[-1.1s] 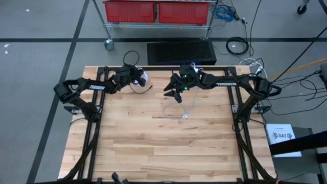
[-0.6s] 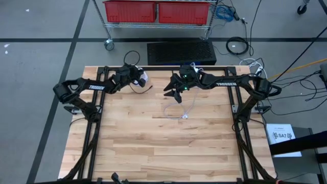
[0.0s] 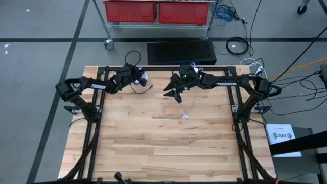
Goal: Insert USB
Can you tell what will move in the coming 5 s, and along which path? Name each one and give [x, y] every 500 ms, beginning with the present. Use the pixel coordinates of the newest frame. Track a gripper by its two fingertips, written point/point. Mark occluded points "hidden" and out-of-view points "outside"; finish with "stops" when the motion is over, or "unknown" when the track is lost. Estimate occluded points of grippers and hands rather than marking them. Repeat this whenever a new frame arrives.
black USB cable: [138, 85] [139, 85] [135, 84] [133, 83] stops
robot's left gripper: [145, 72]/[145, 73] [144, 73]/[147, 75] [141, 70]/[144, 73] [137, 75]/[140, 77] [133, 78]/[137, 81] [127, 83]/[130, 86] [123, 86]/[125, 88] [133, 100]/[133, 100] [143, 99]/[143, 99] [141, 93]/[141, 93] [134, 91]/[134, 91]
robot's right gripper: [164, 94]/[164, 90] [164, 94]/[164, 91] [164, 95]/[164, 91] [164, 95]/[164, 91] [165, 94]/[165, 90] [165, 92]/[166, 88] [164, 90]/[165, 89] [164, 90]/[165, 89] [165, 91]/[165, 90] [172, 95]/[172, 95] [191, 92]/[191, 92]

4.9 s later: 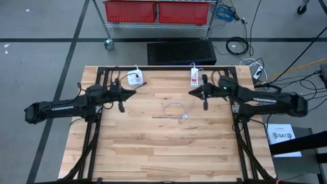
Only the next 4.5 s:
robot's left gripper: [136, 92]/[136, 92] [128, 91]/[128, 91] stops
robot's right gripper: [187, 93]/[187, 93] [202, 91]/[202, 91] [210, 93]/[210, 93] [206, 97]/[206, 97] [206, 94]/[206, 94] [206, 92]/[206, 92] stops

